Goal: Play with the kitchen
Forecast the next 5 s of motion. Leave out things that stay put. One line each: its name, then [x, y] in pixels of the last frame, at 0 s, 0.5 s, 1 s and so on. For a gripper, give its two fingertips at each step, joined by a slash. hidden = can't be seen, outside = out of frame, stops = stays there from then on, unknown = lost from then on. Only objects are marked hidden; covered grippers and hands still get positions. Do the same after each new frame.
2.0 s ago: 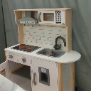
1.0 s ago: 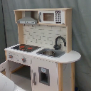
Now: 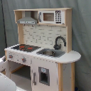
gripper: [1, 52]/[6, 55] [5, 52]/[10, 55] [8, 52]/[14, 55] [12, 53]/[18, 56] [15, 55]/[21, 57] [18, 57]/[24, 58] [19, 59]/[25, 59] [20, 58]/[25, 59] [20, 59]/[26, 60] [21, 59]/[26, 60] [21, 58]/[26, 59]

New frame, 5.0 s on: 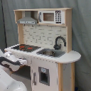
gripper: [21, 58]/[26, 59] [24, 59]/[24, 59] [24, 60]/[24, 60] [24, 60]/[24, 60] [24, 60]/[24, 60] [24, 59]/[24, 59] [24, 59]/[24, 59] [24, 59]/[24, 59] [23, 59]/[23, 60] [21, 55]/[24, 63] [19, 54]/[21, 62]

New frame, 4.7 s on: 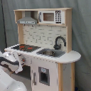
gripper: [21, 55]/[23, 63] [18, 56]/[21, 63] [15, 54]/[19, 61] [13, 50]/[17, 57] [11, 45]/[16, 52] [10, 41]/[15, 48] [9, 37]/[14, 44] [8, 34]/[14, 41] [8, 32]/[14, 38] [8, 30]/[15, 35] [9, 27]/[16, 32]

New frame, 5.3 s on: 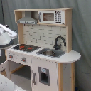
gripper: [9, 26]/[16, 30] [9, 23]/[16, 27] [10, 21]/[18, 24] [12, 19]/[20, 21] [16, 18]/[23, 19] [21, 18]/[28, 18] [29, 19]/[35, 18] [36, 20]/[43, 21] [38, 20]/[45, 20] [38, 19]/[45, 20] [41, 19]/[41, 19]

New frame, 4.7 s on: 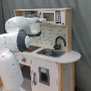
gripper: [38, 19]/[44, 20] [40, 19]/[40, 19] [35, 19]/[42, 19] [34, 19]/[42, 19] [30, 20]/[38, 20] [36, 20]/[44, 20] [40, 19]/[46, 20] [43, 20]/[43, 20] [40, 20]/[47, 20] [39, 19]/[46, 20] [39, 19]/[45, 19]

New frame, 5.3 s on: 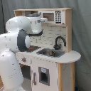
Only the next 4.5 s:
white toy microwave door: [51, 17] [50, 17] [50, 17] stops
gripper: [42, 19]/[42, 19] [38, 19]/[38, 19] [37, 20]/[37, 20] [36, 20]/[36, 20] [31, 20]/[39, 20] [25, 15]/[33, 14] [19, 11]/[27, 10] [15, 10]/[22, 9] [12, 8]/[19, 8] [8, 6]/[15, 7]

